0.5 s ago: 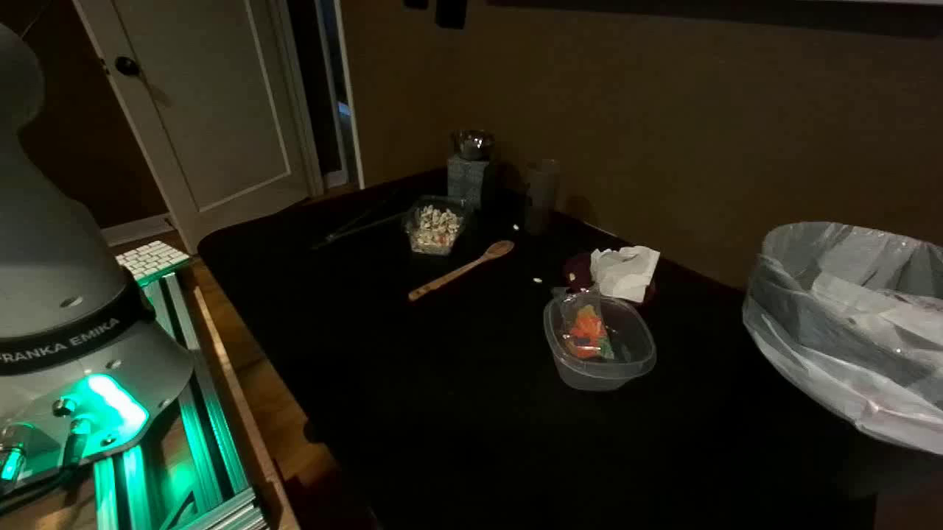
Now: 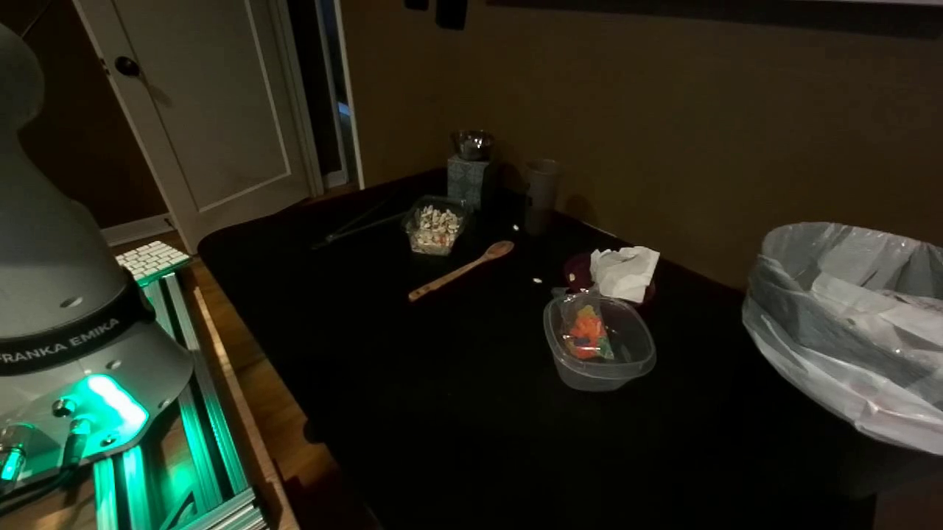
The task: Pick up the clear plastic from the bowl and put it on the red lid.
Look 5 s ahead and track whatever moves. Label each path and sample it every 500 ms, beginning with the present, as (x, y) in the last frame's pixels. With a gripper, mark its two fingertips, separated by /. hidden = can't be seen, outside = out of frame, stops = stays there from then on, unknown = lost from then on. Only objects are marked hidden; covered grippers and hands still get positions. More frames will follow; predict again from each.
clear plastic bag of orange candy: (585, 327) (585, 327) (585, 327) (585, 327) (585, 327) (585, 327) (585, 327) (587, 329) (590, 318) (573, 279) (560, 242)
gripper: (450, 27)/(418, 11) (503, 162)/(474, 135) (519, 246)/(492, 214) (582, 242)/(552, 211) (606, 295)/(579, 261) (599, 319)/(573, 285) (589, 324)/(570, 297) (584, 312)/(581, 307) (593, 299)/(592, 298) (574, 258)/(574, 257) (565, 211)/(565, 210)

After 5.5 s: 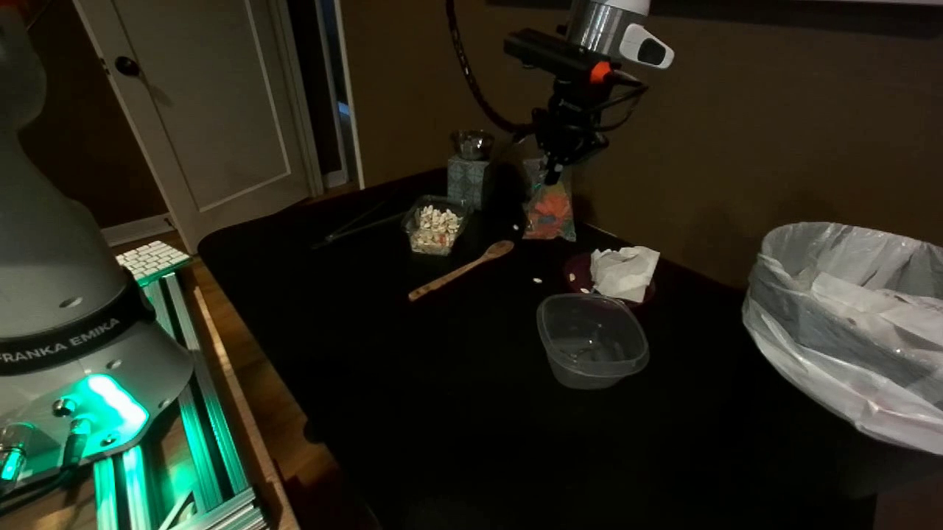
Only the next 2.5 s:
clear plastic bag of orange candy: (548, 203) (560, 200) (594, 204) (604, 248) (603, 261) (603, 272)
gripper: (550, 185)/(549, 184) (563, 182)/(562, 181) (597, 188)/(596, 187) (607, 233)/(606, 233) (599, 255)/(598, 253) (606, 233)/(585, 218)

